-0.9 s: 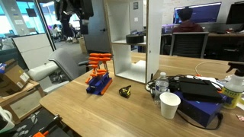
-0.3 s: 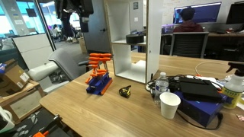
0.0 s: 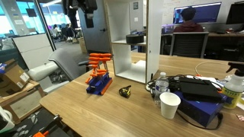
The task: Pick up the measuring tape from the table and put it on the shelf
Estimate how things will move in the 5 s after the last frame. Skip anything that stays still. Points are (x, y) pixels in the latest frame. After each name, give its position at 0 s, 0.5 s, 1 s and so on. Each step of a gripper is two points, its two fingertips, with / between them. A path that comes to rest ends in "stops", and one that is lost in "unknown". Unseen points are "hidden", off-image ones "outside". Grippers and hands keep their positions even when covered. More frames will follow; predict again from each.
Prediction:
black and yellow measuring tape: (125, 92) (125, 92) (125, 92) (125, 92) (125, 92) (125, 92) (125, 92) (125, 92) (125, 92) (126, 92) (128, 85)
gripper: (90, 28)/(76, 29) (107, 39)/(95, 36) (122, 62)/(111, 58) (128, 70)/(117, 65) (127, 81)/(117, 76) (130, 85)/(120, 80) (129, 90)/(120, 84) (127, 95)/(117, 88) (127, 97)/(118, 90) (129, 96)/(122, 91) (132, 93)/(125, 88)

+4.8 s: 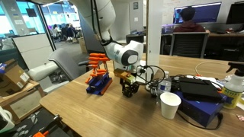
black and yellow measuring tape: (128, 92) (129, 75) (130, 57) (124, 31) (124, 24) (127, 26) (129, 29) (131, 31) (135, 33) stops
gripper: (130, 96)/(123, 91) (133, 85)/(126, 80) (134, 60)/(126, 56) (127, 30)/(121, 27) (125, 28)/(121, 24) (131, 26)/(128, 20) (130, 33)/(128, 28) (131, 33)/(129, 28) (134, 31)/(131, 25) stops

